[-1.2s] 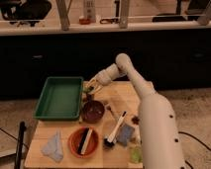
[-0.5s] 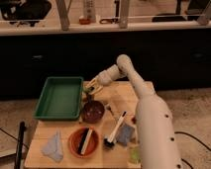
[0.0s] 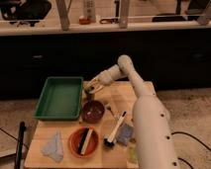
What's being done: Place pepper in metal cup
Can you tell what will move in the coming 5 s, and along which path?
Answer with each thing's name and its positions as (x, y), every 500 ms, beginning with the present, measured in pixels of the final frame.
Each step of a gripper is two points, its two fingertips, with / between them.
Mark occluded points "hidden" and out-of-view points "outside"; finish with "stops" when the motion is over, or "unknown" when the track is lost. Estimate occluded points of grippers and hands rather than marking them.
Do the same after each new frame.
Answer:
green pepper: (87, 92) (85, 97) (84, 100) stops
robot gripper: (85, 88)/(90, 93) (85, 82)/(94, 96) (84, 78)/(96, 98) stops

